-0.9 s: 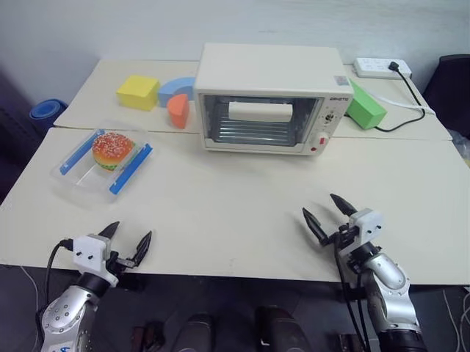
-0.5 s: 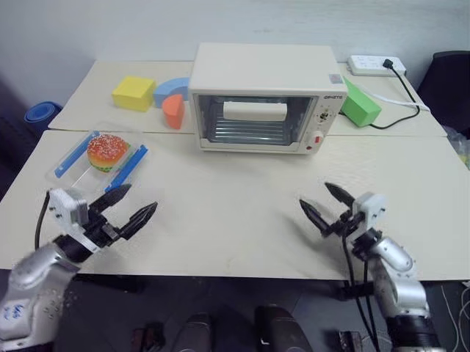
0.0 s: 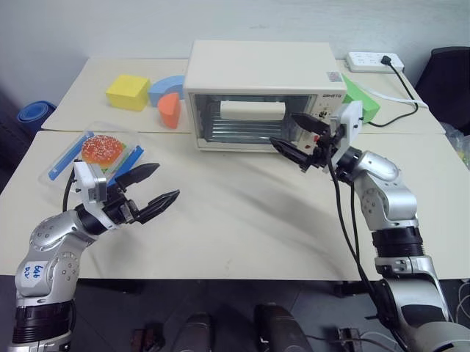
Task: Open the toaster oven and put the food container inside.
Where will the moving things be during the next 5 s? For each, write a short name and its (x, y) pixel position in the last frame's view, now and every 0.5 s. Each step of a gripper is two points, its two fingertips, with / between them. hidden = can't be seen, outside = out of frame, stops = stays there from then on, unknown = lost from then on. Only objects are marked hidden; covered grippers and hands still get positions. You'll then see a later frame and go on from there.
glass toaster oven door with white handle: (251, 120) (251, 129) (250, 138) (250, 145) (256, 171) (254, 176) stops
clear food container with blue clips: (93, 164) (92, 165) (91, 165) (91, 165) (104, 160) (102, 161) (105, 161) (107, 168) (109, 175) (145, 162) (219, 155)
toy hamburger with sesame bun: (103, 153) (102, 154) (101, 154) (101, 153) (114, 150) (112, 151) (115, 151) (120, 159) (124, 167) (158, 158) (227, 156)
left gripper: (159, 164)/(180, 191) (166, 146)/(180, 164) (172, 128)/(181, 138) (195, 122)/(196, 124) (209, 163)/(211, 167) (181, 184)/(192, 191) (68, 199)/(101, 209) (71, 195)/(92, 204) (75, 191)/(83, 198) (106, 164)/(109, 169) (176, 148)/(178, 151)
right gripper: (291, 114)/(269, 138) (283, 128)/(264, 154) (276, 141)/(259, 169) (272, 150)/(256, 180) (315, 187)/(296, 213) (331, 182)/(308, 211) (298, 173)/(283, 212) (295, 172)/(279, 211) (291, 171)/(275, 210) (302, 174)/(283, 211) (329, 181)/(306, 215)

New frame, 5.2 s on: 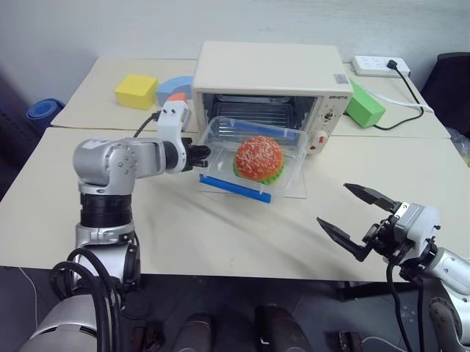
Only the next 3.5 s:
glass toaster oven door with white handle: (253, 176) (255, 176) (257, 177) (254, 176) (252, 175) (249, 175) (249, 170) (250, 145)
clear food container with blue clips: (253, 158) (254, 159) (258, 156) (256, 140) (253, 130) (250, 120) stops
toy hamburger with sesame bun: (259, 160) (265, 159) (268, 156) (265, 140) (262, 128) (259, 115) stops
left gripper: (209, 149)/(211, 152) (212, 153)/(215, 158) (191, 177)/(197, 186) (223, 172)/(225, 174) (209, 166)/(212, 170) (194, 160)/(199, 165) (170, 182)/(176, 217) (168, 161)/(179, 191)
right gripper: (343, 184)/(316, 217) (336, 190)/(311, 217) (290, 197)/(284, 207) (284, 169)/(283, 171) (284, 162)/(282, 164) (283, 155)/(282, 158) (315, 187)/(315, 189) (303, 150)/(301, 153)

